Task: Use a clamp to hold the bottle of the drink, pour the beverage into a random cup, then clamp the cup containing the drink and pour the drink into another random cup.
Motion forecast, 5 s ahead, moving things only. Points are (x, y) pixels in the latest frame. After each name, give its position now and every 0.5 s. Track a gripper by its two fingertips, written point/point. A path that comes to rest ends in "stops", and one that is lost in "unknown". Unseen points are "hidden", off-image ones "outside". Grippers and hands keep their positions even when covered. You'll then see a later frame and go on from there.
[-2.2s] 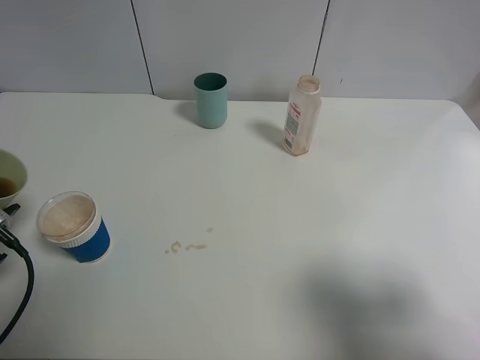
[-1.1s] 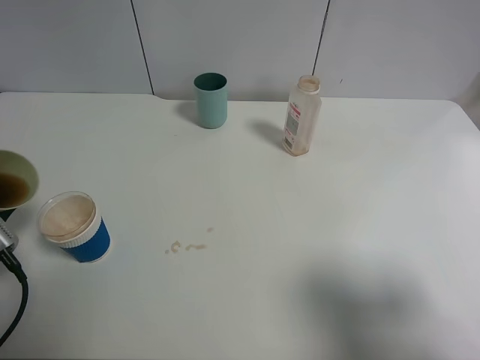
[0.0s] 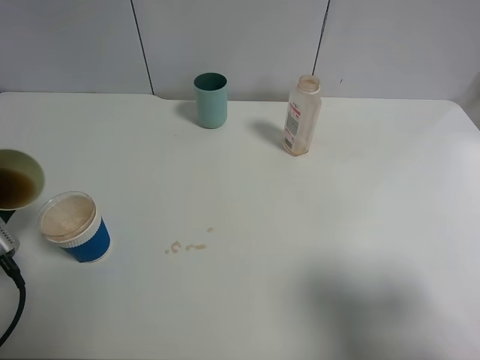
pale green plastic cup: (15, 181) (16, 178) (18, 175) (22, 172) (24, 173) (25, 176) (25, 178) (25, 178) (24, 175) (23, 173) (22, 171)
black robot gripper: (20, 205)/(1, 168) (21, 203)/(3, 165) (24, 200)/(6, 161) (30, 197)/(12, 155) (30, 198)/(13, 154) (28, 199)/(12, 151) (25, 200)/(12, 149) (23, 199)/(13, 147) (21, 196)/(13, 142) (19, 193)/(13, 137) (17, 190)/(12, 133)

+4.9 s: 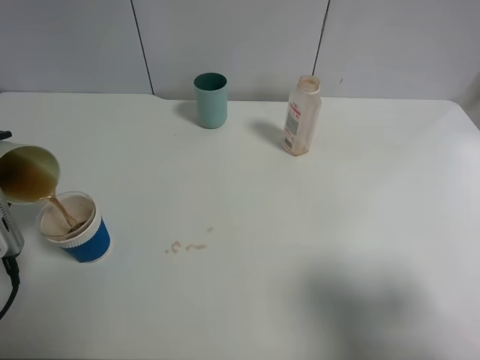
pale green plastic cup: (23, 171) (22, 170) (22, 171) (22, 170) (22, 166) (22, 162) (22, 161) (21, 156) (29, 154) (27, 136) (23, 114)
black robot gripper: (17, 191)/(12, 133) (15, 189)/(13, 131) (15, 189)/(14, 131) (14, 187)/(14, 129) (13, 182)/(15, 124) (12, 178)/(15, 119) (12, 177)/(15, 117) (16, 173)/(10, 114) (36, 179)/(20, 121) (45, 160)/(22, 115) (51, 136)/(21, 106)

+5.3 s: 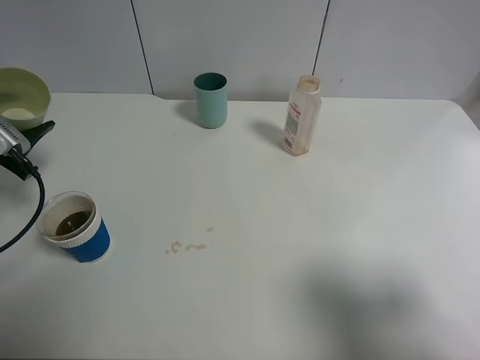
pale green plastic cup: (21, 102) (26, 105) (31, 107) (46, 121) (54, 122) (83, 113) (94, 121) (96, 126) stops
black robot gripper: (55, 123)/(21, 101) (62, 124)/(28, 104) (69, 125)/(35, 107) (81, 137)/(47, 119) (89, 137)/(55, 119) (115, 126)/(84, 110) (124, 132)/(94, 116) (126, 136)/(96, 120) (126, 137)/(96, 121) (127, 136)/(94, 118) (131, 134)/(92, 113)

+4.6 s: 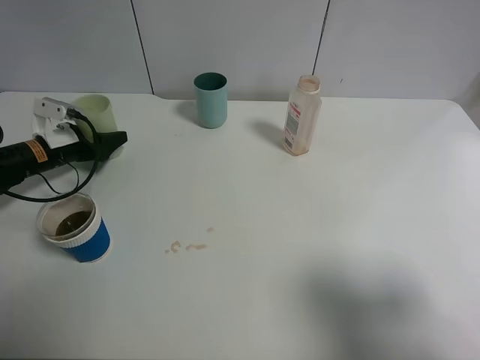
black robot gripper: (127, 135)/(93, 116) (132, 134)/(91, 112) (127, 114)/(89, 100) (120, 89)/(85, 84) (110, 58)/(75, 52) (101, 32)/(63, 24) outside outside outside outside outside

